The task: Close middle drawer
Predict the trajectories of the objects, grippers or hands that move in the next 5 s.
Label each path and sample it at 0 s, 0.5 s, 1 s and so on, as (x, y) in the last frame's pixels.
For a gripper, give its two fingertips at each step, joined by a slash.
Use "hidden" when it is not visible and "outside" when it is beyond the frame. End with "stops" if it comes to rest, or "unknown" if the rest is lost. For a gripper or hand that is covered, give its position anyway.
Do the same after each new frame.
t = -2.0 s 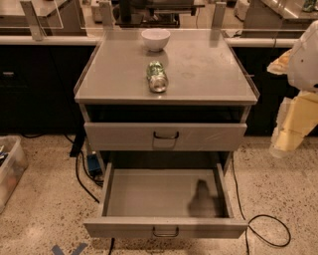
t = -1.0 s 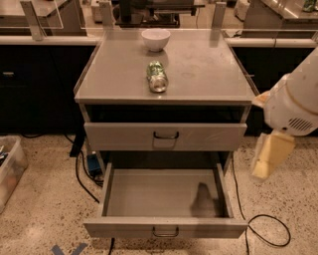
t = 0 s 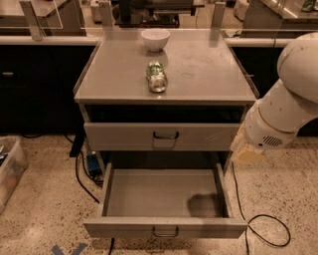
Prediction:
robot gripper: (235, 160)/(232, 150) (233, 159)/(230, 155) (224, 179)/(221, 174) (215, 198)/(211, 194) (212, 204)/(208, 200) (208, 212)/(205, 207) (205, 223)/(201, 219) (201, 226)/(199, 223) (201, 223)/(198, 219) (197, 236)/(195, 232) (191, 249)/(189, 244)

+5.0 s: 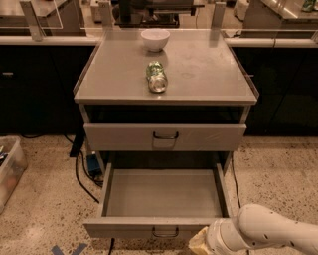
gray drawer with black handle: (165, 200) (165, 200) (165, 200) (165, 199) (165, 196) (165, 195) (165, 195) (165, 193) (165, 189) (165, 188) (165, 185)
robot gripper: (191, 249)/(189, 244) (189, 249)/(187, 244) (187, 248)/(185, 244) (183, 238)/(181, 234) (181, 233)/(180, 229) (180, 229)/(179, 225) (179, 226)/(178, 222) (180, 224)/(179, 220) (181, 221)/(180, 217) (179, 214)/(178, 210) (179, 210)/(178, 206)

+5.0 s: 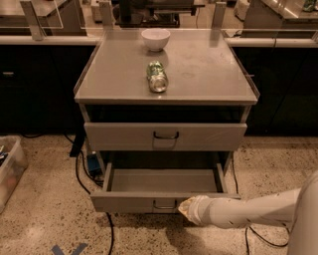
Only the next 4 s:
gray drawer with black handle: (165, 185) (165, 183) (165, 181) (165, 178) (165, 178) (165, 176) (165, 172) stops
robot gripper: (179, 210)/(178, 206) (178, 205)/(177, 201) (177, 201)/(176, 197) (175, 194)/(176, 190) (175, 194)/(175, 189) (175, 190)/(176, 186) (174, 184)/(176, 179) (173, 183)/(175, 178) (171, 177)/(173, 172)

